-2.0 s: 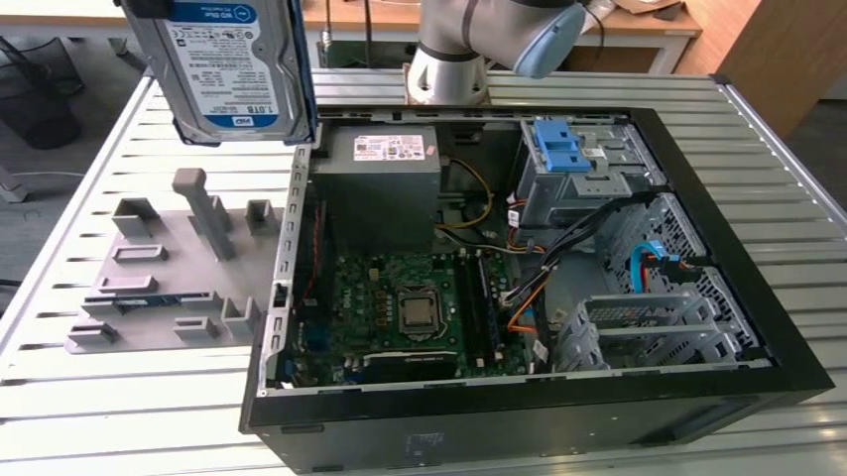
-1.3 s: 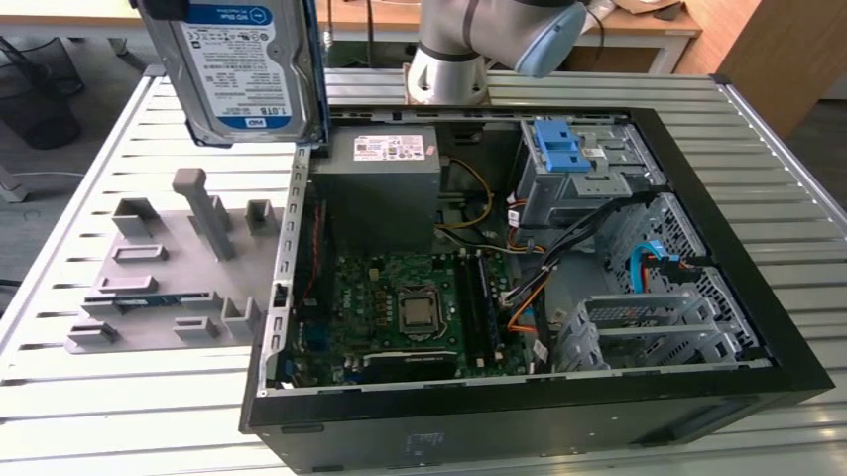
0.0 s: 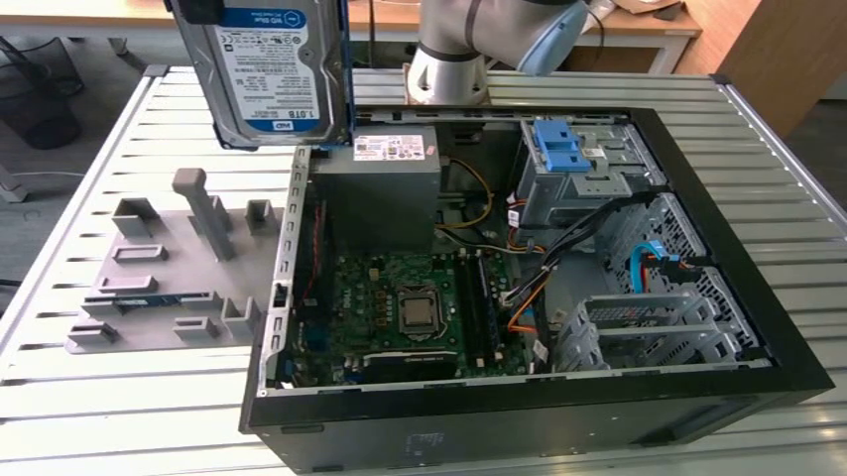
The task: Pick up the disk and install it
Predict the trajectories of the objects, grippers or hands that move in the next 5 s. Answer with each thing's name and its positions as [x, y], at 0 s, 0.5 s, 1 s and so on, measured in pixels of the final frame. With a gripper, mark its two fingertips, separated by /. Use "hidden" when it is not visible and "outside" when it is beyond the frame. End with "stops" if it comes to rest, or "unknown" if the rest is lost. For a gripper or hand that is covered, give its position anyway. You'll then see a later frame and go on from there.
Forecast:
hard disk in blue caddy: [269, 67] [280, 68] [290, 69] [300, 70] [310, 71] [319, 72] [328, 73] [337, 73] [346, 74] [356, 76] [366, 78]
gripper: [218, 7]/[210, 27] [230, 8]/[223, 28] [241, 9]/[234, 29] [251, 10]/[245, 30] [260, 11]/[255, 31] [269, 11]/[263, 32] [277, 12]/[272, 33] [286, 13]/[282, 34] [297, 14]/[294, 35] [308, 16]/[305, 37] [318, 18]/[315, 39]

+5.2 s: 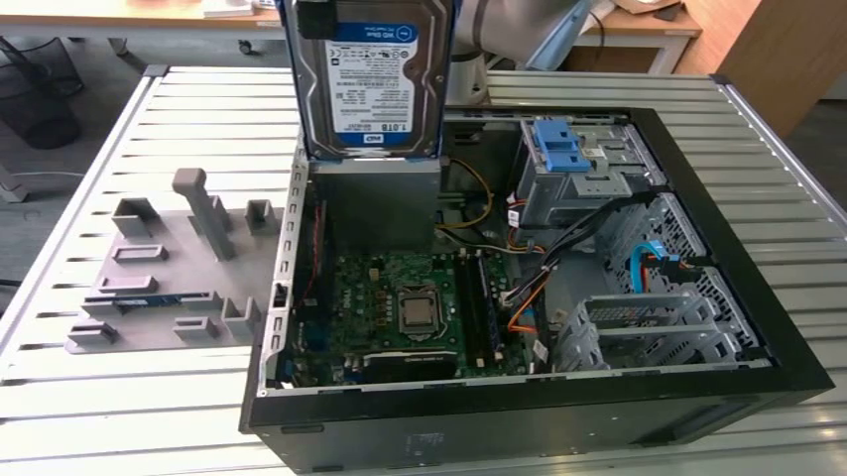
hard disk in blue caddy: [371, 79] [379, 81] [388, 83] [398, 85] [412, 86] [425, 88] [439, 89] [454, 90] [469, 90] [483, 91] [495, 91]
gripper: [321, 19]/[319, 40] [330, 20]/[329, 42] [340, 22]/[339, 44] [351, 24]/[351, 46] [363, 26]/[364, 48] [377, 28]/[378, 50] [393, 30]/[395, 52] [406, 31]/[409, 53] [419, 31]/[422, 53] [437, 31]/[442, 53] [451, 31]/[457, 53]

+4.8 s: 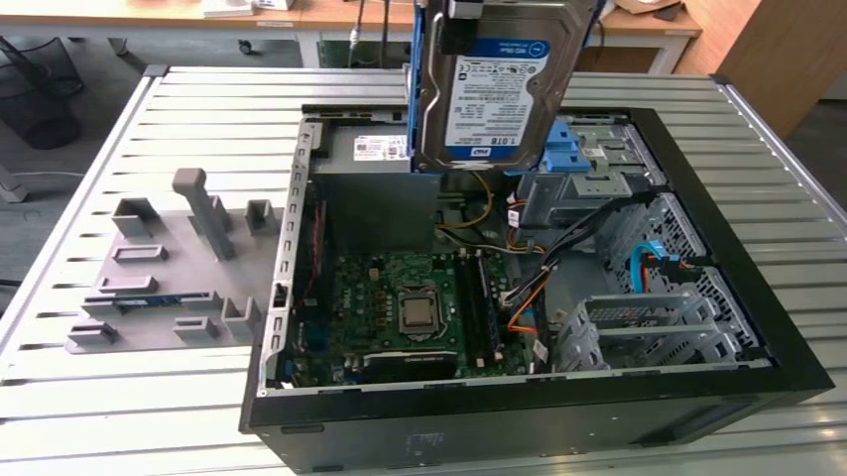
hard disk in blue caddy: [492, 91] [500, 91] [508, 91] [516, 90] [521, 90] [521, 90] [525, 92] [528, 101] [530, 118] [534, 135] [538, 148]
gripper: [446, 31]/[451, 53] [459, 31]/[464, 53] [469, 31]/[476, 53] [475, 31]/[482, 53] [476, 31]/[483, 53] [476, 31]/[483, 53] [477, 33]/[485, 55] [481, 42]/[489, 65] [483, 61]/[490, 85] [486, 81]/[494, 108] [489, 97]/[497, 125]

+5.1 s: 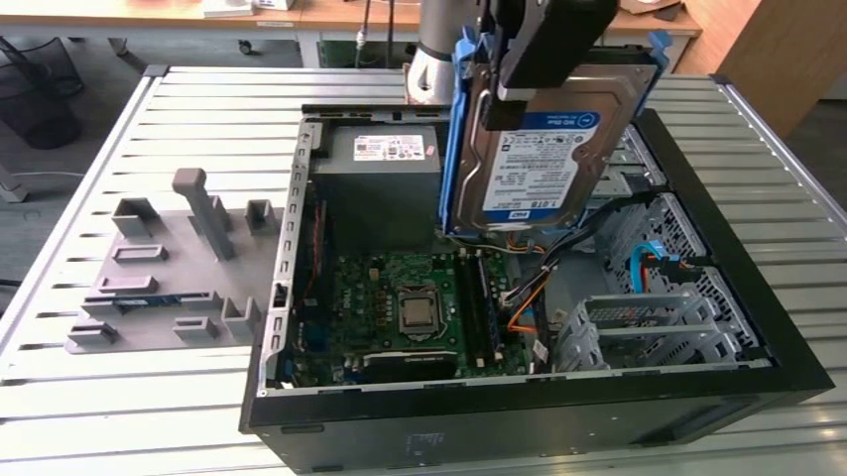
hard disk in blue caddy: [539, 151] [549, 155] [557, 160] [564, 184] [568, 194] [571, 201] [574, 208] [580, 213] [590, 219] [602, 226] [613, 237]
gripper: [489, 98]/[498, 126] [503, 102]/[512, 129] [509, 108]/[519, 136] [514, 133]/[525, 163] [518, 145]/[528, 177] [521, 151]/[531, 183] [523, 157]/[534, 190] [528, 164]/[538, 197] [543, 169]/[555, 202] [553, 180]/[565, 213] [563, 193]/[576, 227]

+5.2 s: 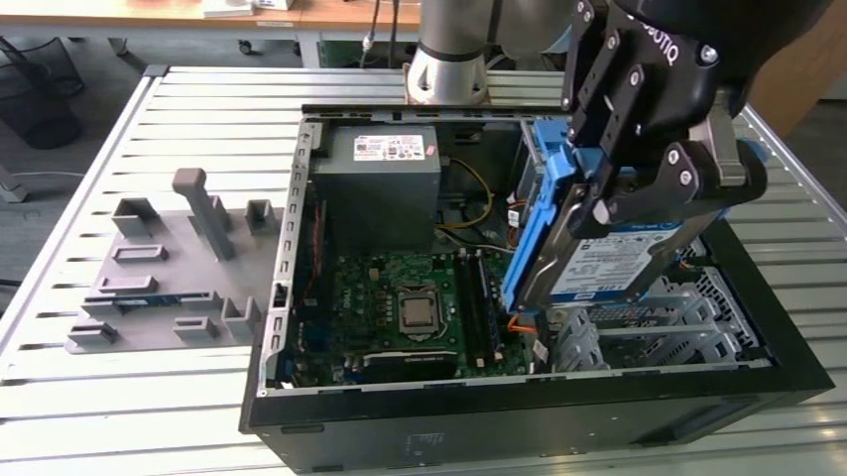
hard disk in blue caddy: [618, 242] [634, 248] [651, 251] [670, 253] [684, 255] [697, 257] [700, 261] [703, 264] [705, 268] [700, 270] [696, 273]
gripper: [570, 195]/[583, 230] [589, 199]/[603, 234] [608, 203]/[623, 238] [630, 205]/[646, 239] [650, 206]/[668, 241] [665, 209]/[683, 243] [674, 214]/[692, 247] [679, 217]/[697, 251] [680, 221]/[698, 254] [677, 225]/[695, 258] [673, 230]/[691, 262]

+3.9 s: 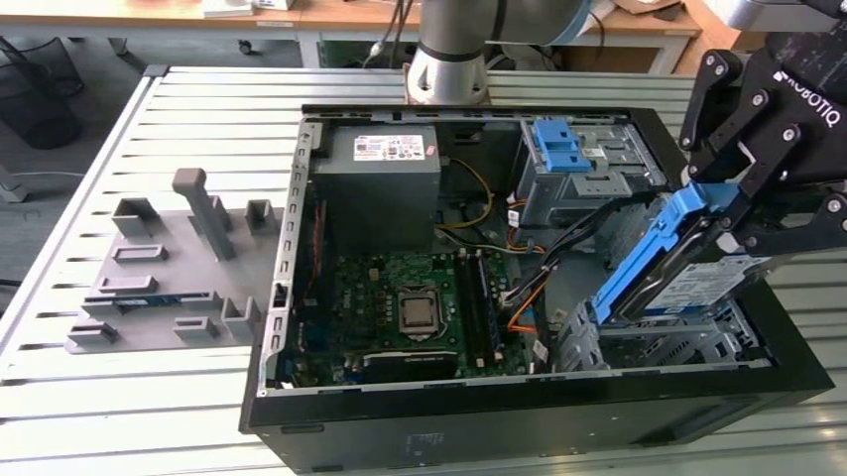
hard disk in blue caddy: [705, 267] [701, 270] [697, 272] [693, 275] [689, 277] [684, 281] [680, 284] [677, 288] [650, 315] [627, 338] [627, 338]
gripper: [681, 220]/[699, 253] [677, 224]/[695, 257] [674, 229]/[691, 262] [670, 234]/[687, 266] [667, 239]/[683, 271] [663, 245]/[679, 277] [659, 251]/[675, 283] [659, 252]/[674, 283] [657, 247]/[677, 288] [657, 248]/[676, 288] [656, 264]/[665, 285]

